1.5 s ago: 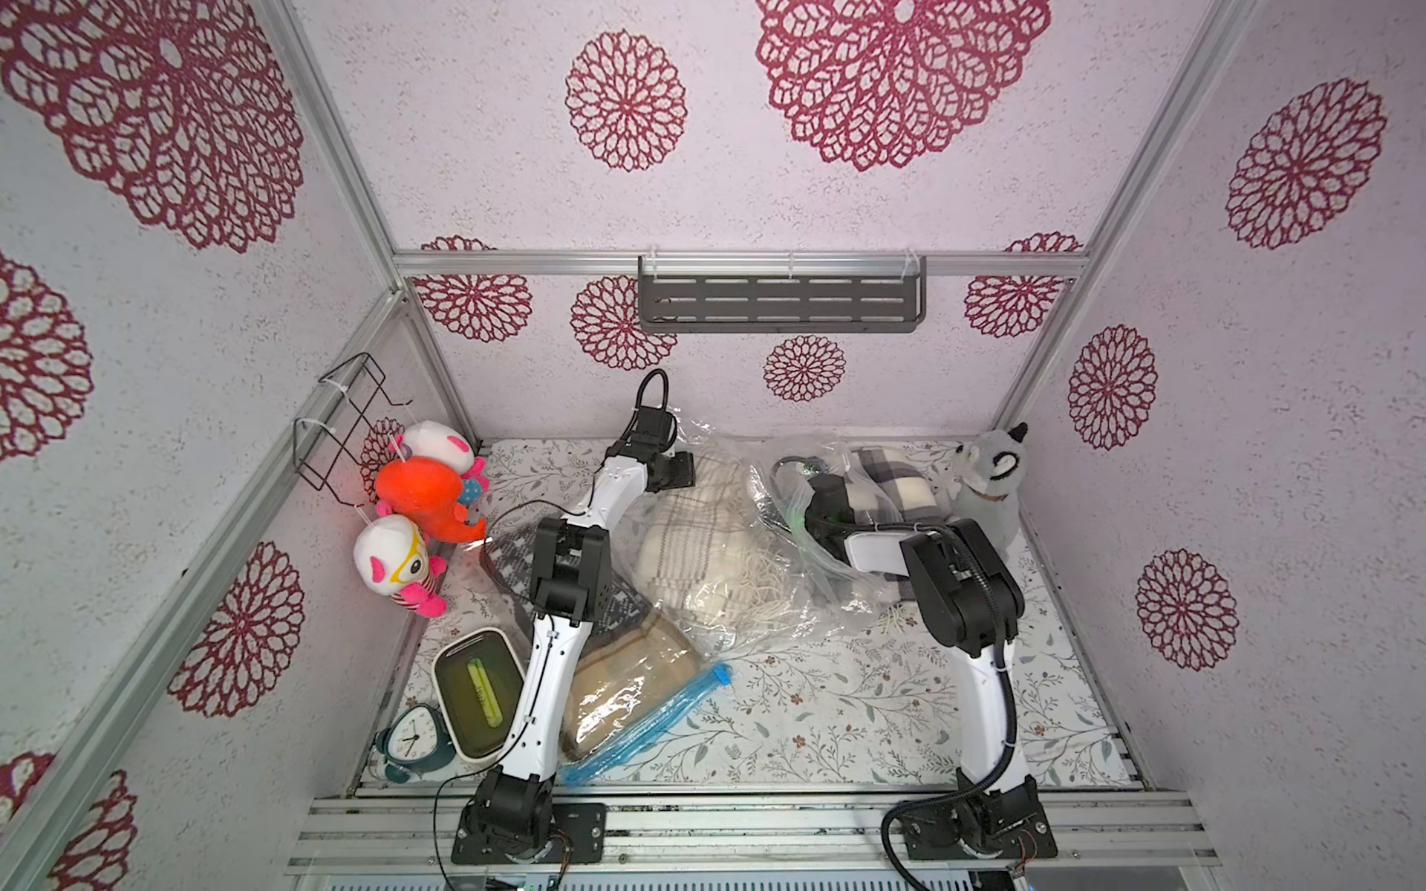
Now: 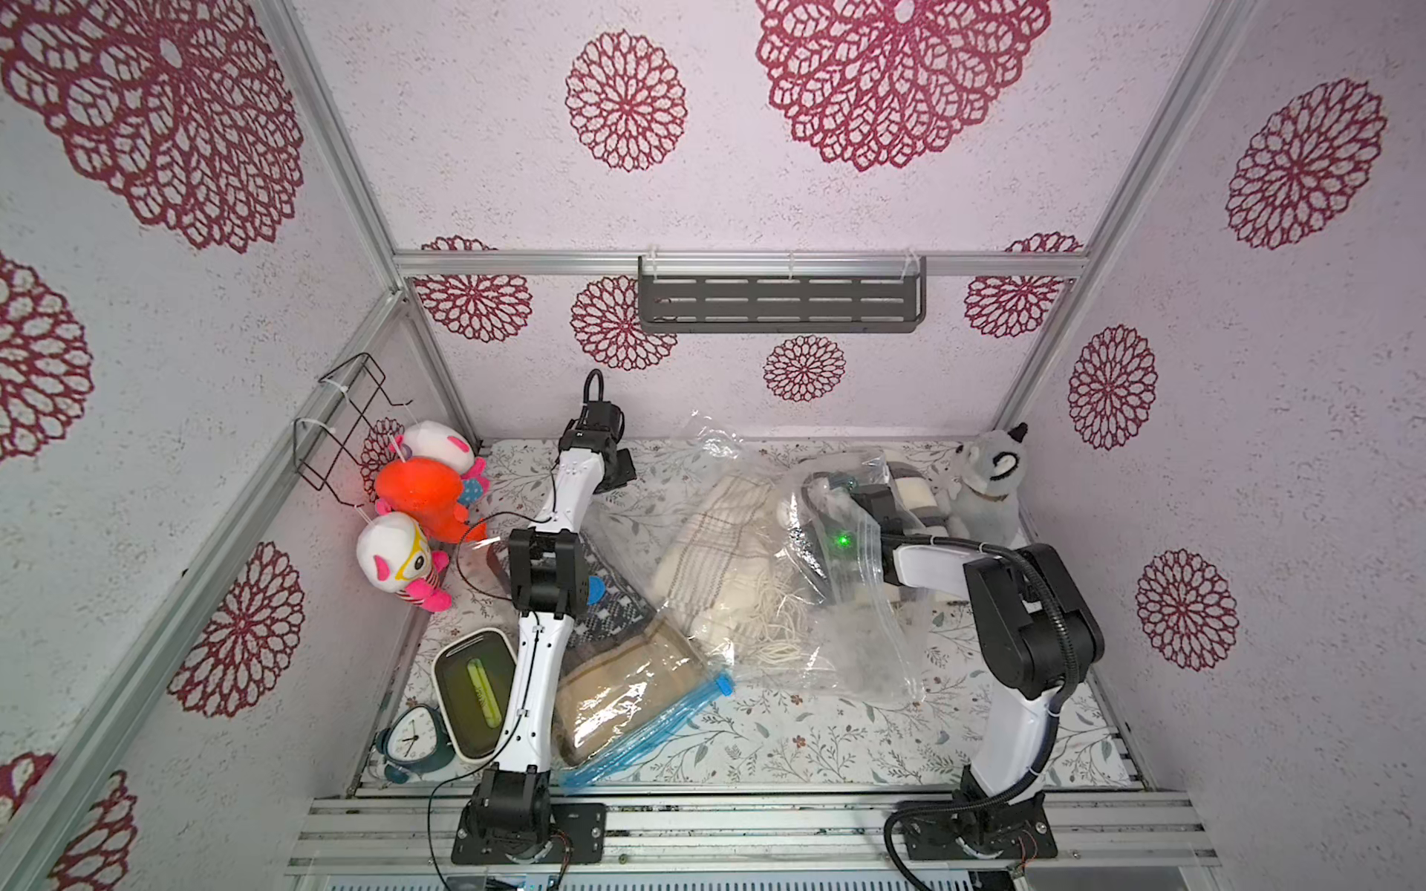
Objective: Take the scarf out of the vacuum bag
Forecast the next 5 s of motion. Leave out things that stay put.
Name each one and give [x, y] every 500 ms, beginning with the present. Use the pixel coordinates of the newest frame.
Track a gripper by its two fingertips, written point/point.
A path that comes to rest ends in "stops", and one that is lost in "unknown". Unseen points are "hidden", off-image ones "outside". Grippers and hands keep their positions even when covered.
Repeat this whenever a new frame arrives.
cream plaid fringed scarf: [735, 572] [738, 577] [741, 582] [743, 586] [744, 590] [733, 588] [730, 588] [727, 588] [729, 591] [750, 600] [765, 599]
robot's left gripper: [612, 482]/[616, 481] [623, 495]/[649, 485] [773, 453]/[807, 463] [775, 487]/[814, 497] [797, 496]/[798, 496] [726, 489]/[726, 489] [720, 490]/[720, 490] [752, 491]/[753, 491] [732, 482]/[732, 482] [737, 477]/[737, 477] [763, 511]/[763, 512]
robot's right gripper: [795, 532]/[797, 533] [799, 529]/[800, 529] [794, 530]/[795, 531] [793, 532]/[794, 532] [790, 537]/[792, 537] [793, 544]/[795, 544] [804, 567]/[807, 566] [783, 544]/[785, 543] [784, 558]/[786, 557] [806, 527]/[808, 526] [812, 520]/[814, 520]

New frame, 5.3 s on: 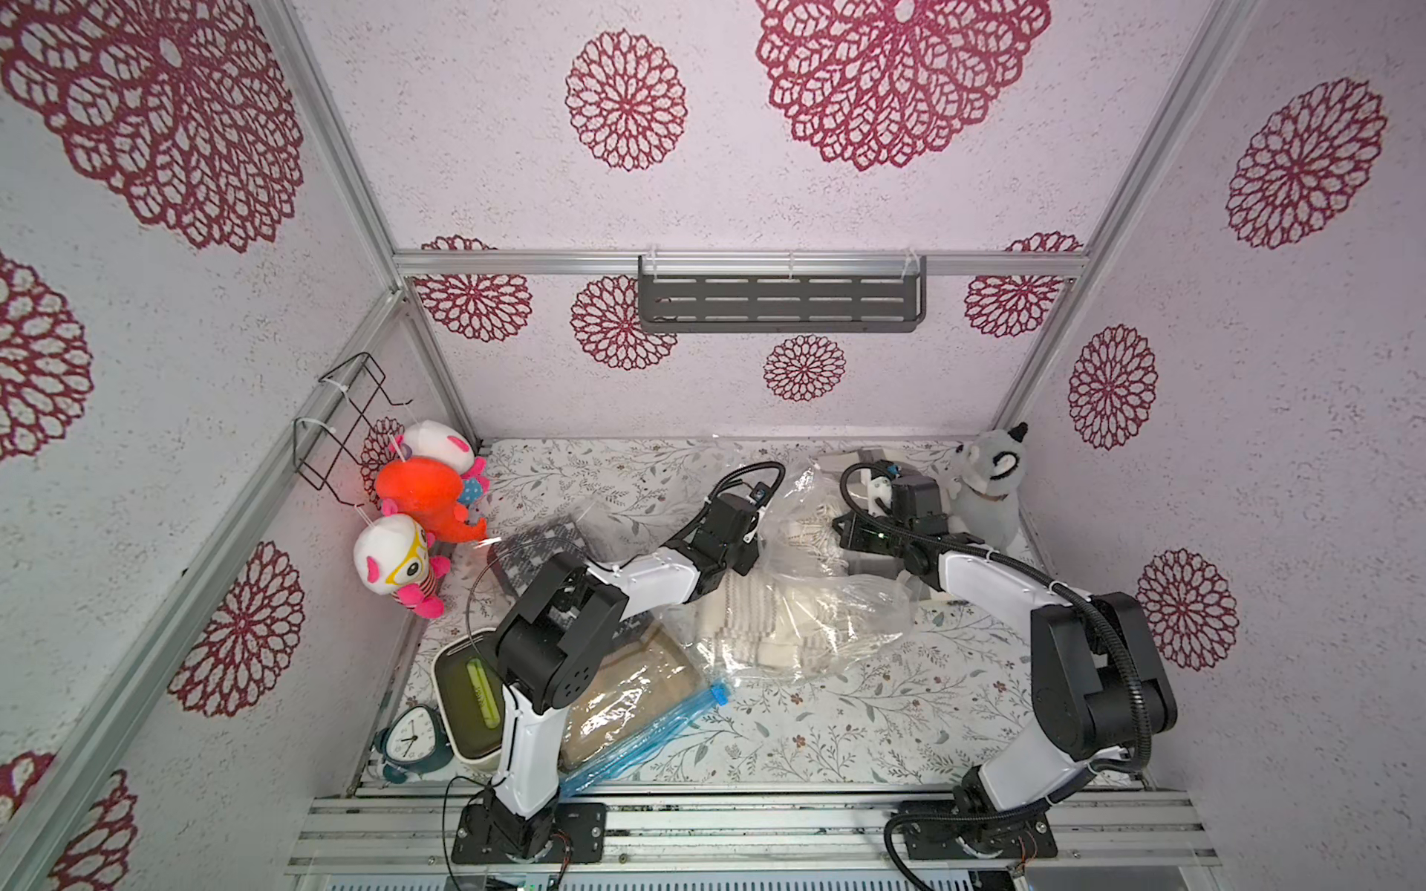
robot's left gripper: [742, 529]/[742, 529] [758, 525]/[759, 525] [760, 542]/[760, 543] [764, 539]/[764, 540] [759, 532]/[759, 532] [760, 502]/[761, 502] [768, 496]/[768, 497] [764, 500]/[764, 500] [737, 479]/[745, 481] [714, 494]/[714, 494] [705, 512]/[706, 512]
robot's right gripper: [836, 522]/[839, 522] [809, 512]/[811, 512] [812, 516]/[852, 519] [796, 527]/[820, 529] [786, 532]/[812, 535] [793, 539]/[830, 543] [785, 548]/[813, 550] [771, 544]/[796, 547] [780, 541]/[783, 541] [786, 543]/[789, 543] [801, 522]/[805, 522]

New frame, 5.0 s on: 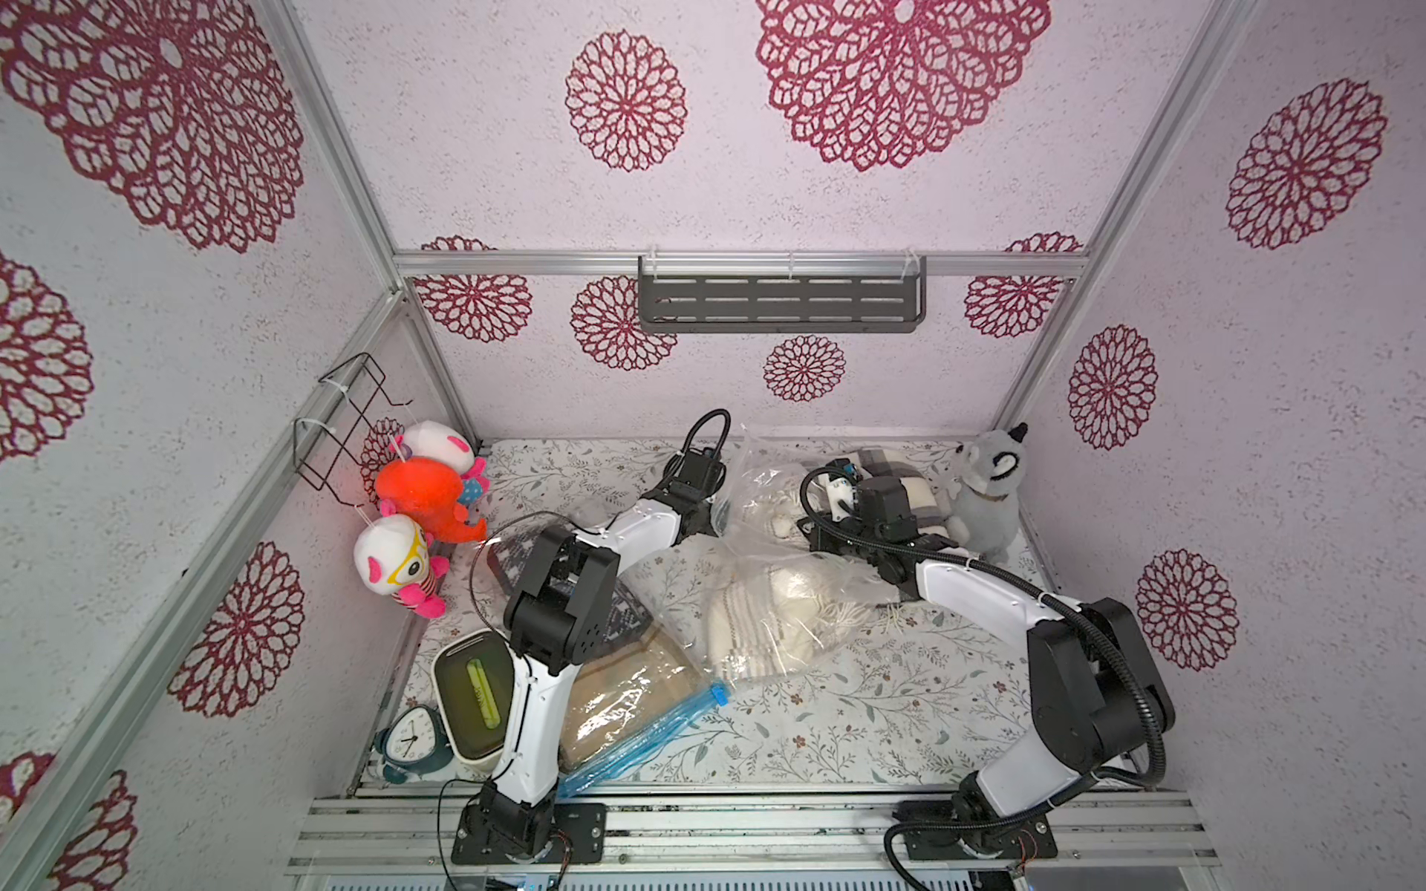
cream plaid fringed scarf: [782, 597] [787, 590] [802, 588] [793, 586] [790, 588] [803, 601] [799, 617] [802, 614] [799, 601] [799, 588] [806, 579]
clear vacuum bag: [795, 568] [793, 568] [804, 570] [793, 575] [791, 576] [802, 583] [804, 597] [810, 597] [806, 587] stops
robot's left gripper: [705, 512]/[706, 512] [710, 516]/[710, 516] [709, 526]/[709, 526] [718, 502]/[719, 502] [710, 529]/[711, 529] [714, 504]/[715, 504] [727, 537]/[727, 537] [738, 544]/[738, 544] [731, 538]/[731, 539] [716, 529]/[716, 529] [720, 534]/[720, 534]
robot's right gripper: [801, 522]/[805, 522] [786, 514]/[789, 513] [826, 520]/[830, 519] [757, 530]/[759, 527] [790, 536]/[793, 533] [820, 543]/[824, 543] [822, 552]/[857, 554] [816, 544]/[857, 552] [806, 553]/[810, 553] [790, 519]/[794, 518] [789, 503]/[793, 500]

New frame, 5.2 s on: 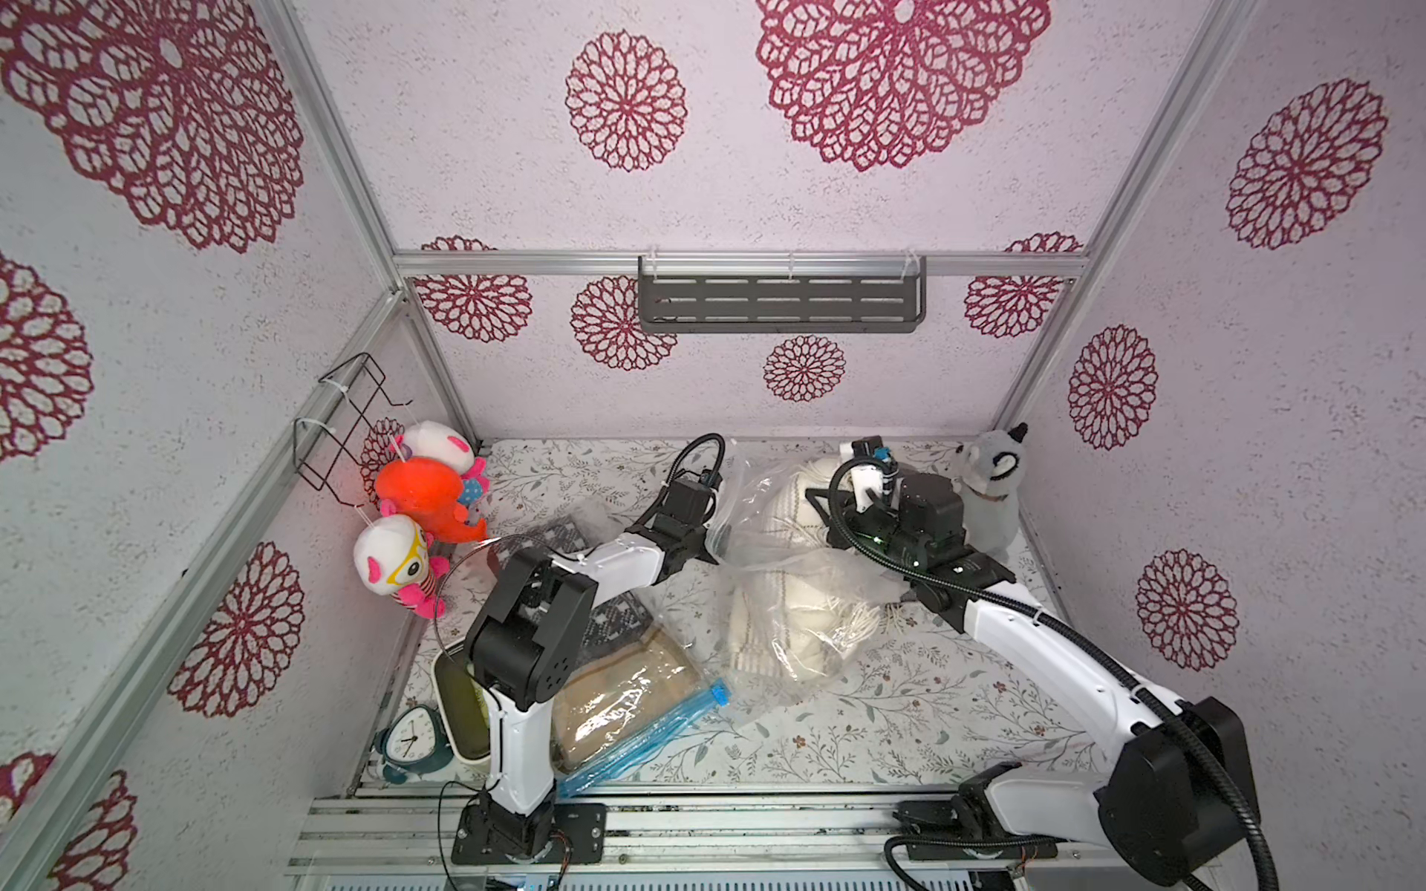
cream plaid fringed scarf: [809, 575] [832, 557] [830, 533] [833, 484] [839, 446] [847, 414] [869, 510] [913, 604] [931, 667] [942, 675] [951, 679]
clear vacuum bag: [807, 575] [817, 567] [815, 562] [826, 561] [822, 572] [813, 586] [758, 535] [735, 514] [737, 512] [749, 505] [761, 499]
robot's left gripper: [716, 532]/[716, 532] [728, 512]/[728, 512] [726, 532]/[726, 532] [735, 556]/[736, 556] [730, 538]/[730, 538] [707, 538]/[708, 538] [656, 504]/[656, 504] [622, 490]/[622, 490] [630, 487]/[630, 487] [655, 453]/[656, 453] [672, 457]/[672, 457]
robot's right gripper: [810, 491]/[815, 489] [778, 518]/[783, 515] [818, 466]/[823, 464] [818, 397]/[824, 397] [859, 363]/[865, 363] [879, 337]/[885, 337] [900, 440]/[905, 440] [964, 536]/[969, 539] [1004, 621]/[1009, 625] [1024, 656]/[1029, 662] [1055, 681]/[1060, 688]

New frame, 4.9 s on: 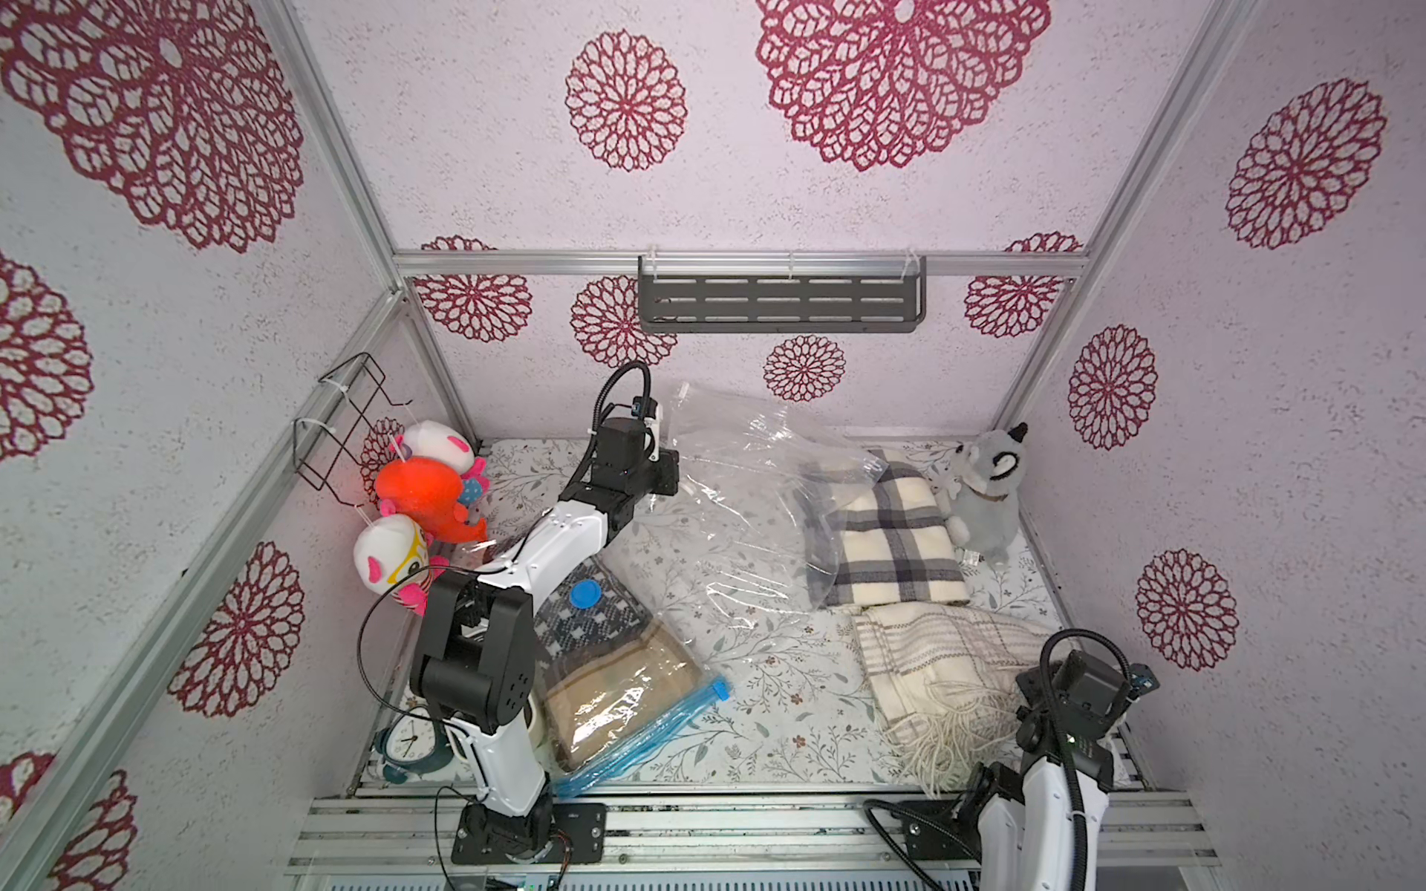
clear vacuum bag: [760, 499] [766, 501] [769, 501] [772, 501] [775, 502] [778, 503] [779, 503] [782, 503] stops
robot's left gripper: [670, 456]/[670, 456] [679, 464]/[679, 464] [683, 466]/[683, 466] [683, 467]/[684, 467] [691, 466]/[691, 466] [691, 469]/[691, 469] [692, 469]/[692, 469] [693, 472]/[693, 472] [693, 475]/[693, 475] [719, 435]/[744, 436] [672, 432]/[727, 437]
robot's right gripper: [1054, 682]/[1058, 689] [1036, 628]/[1070, 685] [1036, 610]/[1072, 667] [1019, 589]/[1053, 634] [877, 636]/[924, 649] [867, 675]/[909, 683] [845, 642]/[893, 662] [916, 668]/[957, 693] [938, 654]/[978, 685] [907, 556]/[949, 577] [853, 447]/[898, 455]

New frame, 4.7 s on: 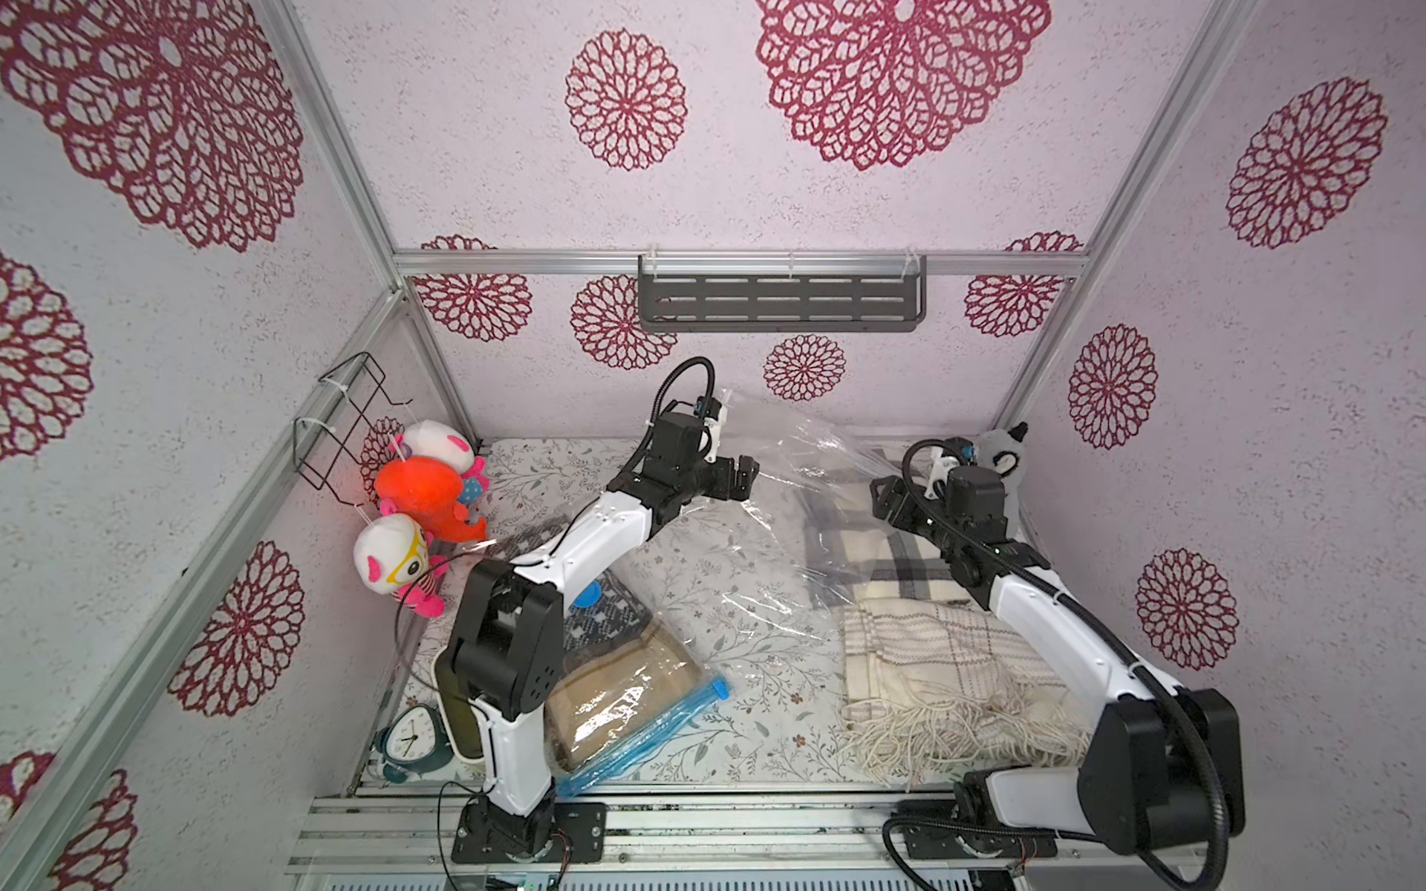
clear vacuum bag: [795, 508] [790, 508] [780, 507] [767, 510] [764, 512] [776, 501] stops
blue-zip vacuum bag with patterned and brown fabrics: [597, 653] [597, 653] [597, 653] [597, 653] [597, 653] [597, 652] [596, 649] [594, 616] [593, 580] stops
robot's left gripper: [708, 459]/[755, 464] [672, 485]/[723, 489] [737, 573]/[786, 587] [715, 481]/[762, 487] [688, 498]/[738, 508] [646, 530]/[697, 537] [598, 593]/[642, 590] [597, 581]/[634, 577] [614, 586]/[655, 584] [648, 620]/[697, 633] [662, 629]/[686, 636]
robot's right gripper: [874, 485]/[916, 500] [836, 414]/[878, 416] [821, 473]/[843, 474] [837, 512]/[859, 516] [868, 504]/[902, 514] [760, 572]/[796, 566] [670, 652]/[700, 637] [653, 625]/[662, 621] [657, 534]/[678, 531] [700, 530]/[729, 525] [759, 600]/[787, 596]

